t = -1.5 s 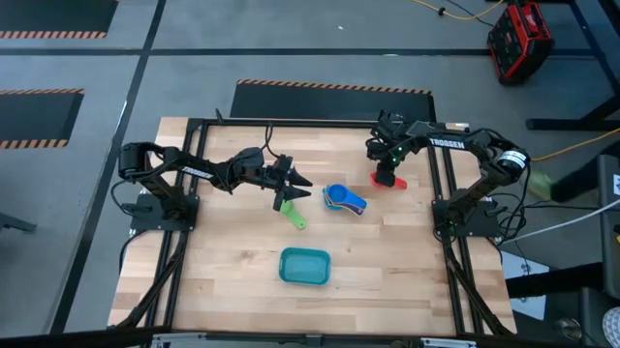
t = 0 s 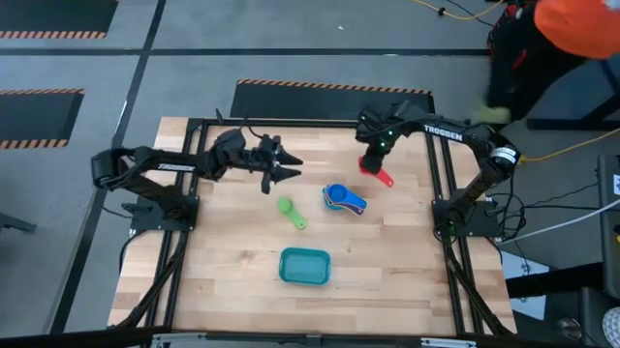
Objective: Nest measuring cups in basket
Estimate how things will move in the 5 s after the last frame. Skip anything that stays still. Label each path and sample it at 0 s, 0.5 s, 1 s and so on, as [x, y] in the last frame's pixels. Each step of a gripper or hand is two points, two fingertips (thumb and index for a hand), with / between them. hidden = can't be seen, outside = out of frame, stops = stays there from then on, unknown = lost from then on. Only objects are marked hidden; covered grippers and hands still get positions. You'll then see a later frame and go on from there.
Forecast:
red measuring cup: [374, 170] [356, 178] [345, 190] [347, 197] stops
robot's left gripper: [303, 163]/[301, 172] [284, 160]/[284, 169] [282, 163]/[282, 172] [283, 168]/[283, 177] [284, 169]/[284, 179] stops
robot's right gripper: [369, 162]/[370, 161] [346, 164]/[347, 163] [342, 179]/[342, 178] [342, 187]/[342, 187] [341, 189]/[341, 188] [340, 189]/[340, 188] [338, 187]/[338, 186] [339, 184]/[339, 183] [339, 186]/[339, 184] [338, 187]/[338, 183] [339, 186]/[339, 179]

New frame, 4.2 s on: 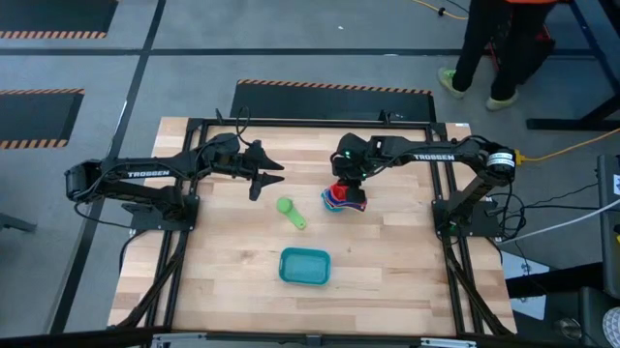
human hand: outside outside outside outside outside outside outside outside [461, 21]/[467, 29] [419, 40]/[423, 46] [351, 71]/[356, 78]
robot's left gripper: [284, 169]/[284, 179] [284, 169]/[284, 179] [288, 174]/[289, 184] [293, 206]/[292, 217] [295, 220]/[293, 230] [300, 223]/[297, 233] [303, 223]/[301, 232] [303, 214]/[302, 224] [302, 216]/[301, 225] [302, 219]/[301, 224] [302, 223]/[302, 224]

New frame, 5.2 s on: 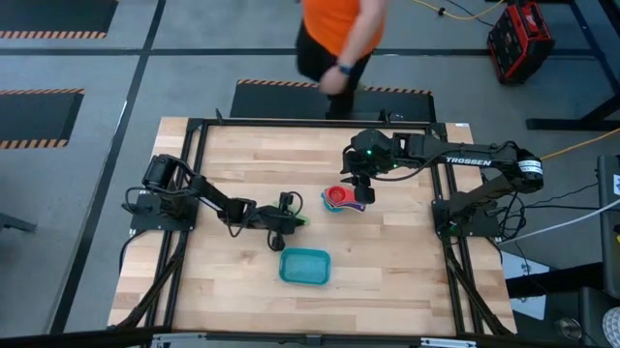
green measuring cup: [294, 218] [296, 219] [300, 212] [303, 204] [305, 199] [306, 199] [306, 198] [311, 197] [332, 190] [353, 186] [349, 188]
human hand: [321, 86]/[326, 93] [277, 85]/[287, 90] [201, 120]/[211, 125] [124, 155]/[136, 160] [64, 197]/[76, 202] [28, 251]/[37, 255] outside outside outside outside outside
robot's left gripper: [303, 223]/[303, 223] [309, 220]/[309, 221] [312, 207]/[312, 207] [315, 197]/[315, 197] [316, 198]/[316, 198] stops
robot's right gripper: [342, 182]/[341, 174] [342, 184]/[341, 177] [333, 195]/[331, 187] [328, 205]/[326, 197] [323, 203]/[321, 195] [318, 205]/[316, 198] [317, 200]/[317, 198] [317, 199]/[317, 198] [341, 195]/[341, 194] [369, 184]/[369, 184] [360, 190]/[360, 189]

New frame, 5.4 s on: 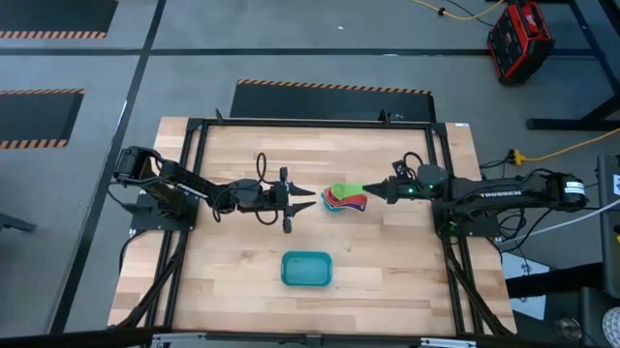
robot's right gripper: [363, 188]/[363, 188] [363, 190]/[363, 190] [359, 193]/[359, 193] [359, 192]/[360, 191] [359, 194]/[360, 193] [360, 200]/[362, 198] [364, 215]/[365, 213] [355, 199]/[355, 195] [361, 199]/[363, 196] [357, 195]/[357, 191] [363, 176]/[365, 173]

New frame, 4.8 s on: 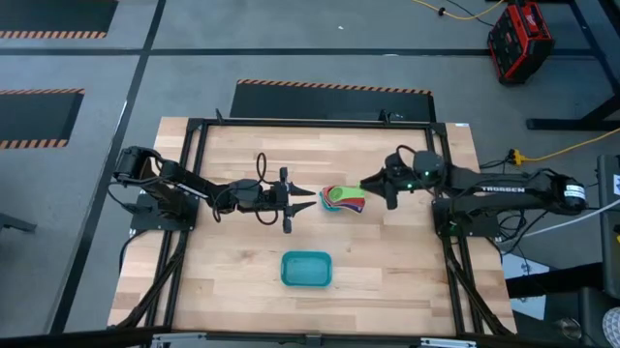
robot's right gripper: [360, 188]/[360, 183] [371, 175]/[372, 174] [367, 183]/[369, 183] [363, 188]/[364, 188] [362, 192]/[363, 193] [362, 196]/[363, 196] stops

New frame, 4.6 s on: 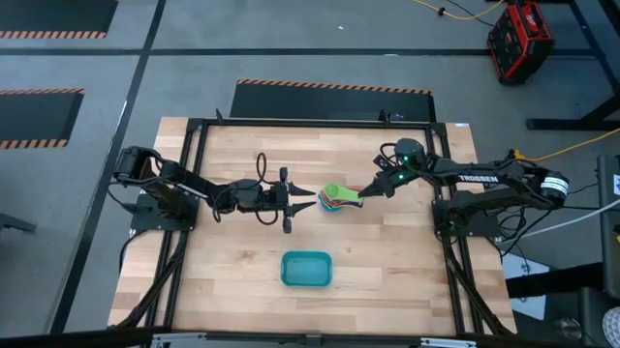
robot's right gripper: [358, 195]/[358, 195] [359, 196]/[359, 196] [359, 196]/[359, 196] [359, 196]/[359, 194] [362, 193]/[361, 192] [362, 176]/[363, 175] [362, 169]/[363, 167] [361, 170]/[363, 166] [360, 172]/[364, 165] [359, 169]/[361, 159] [350, 178]/[352, 168]

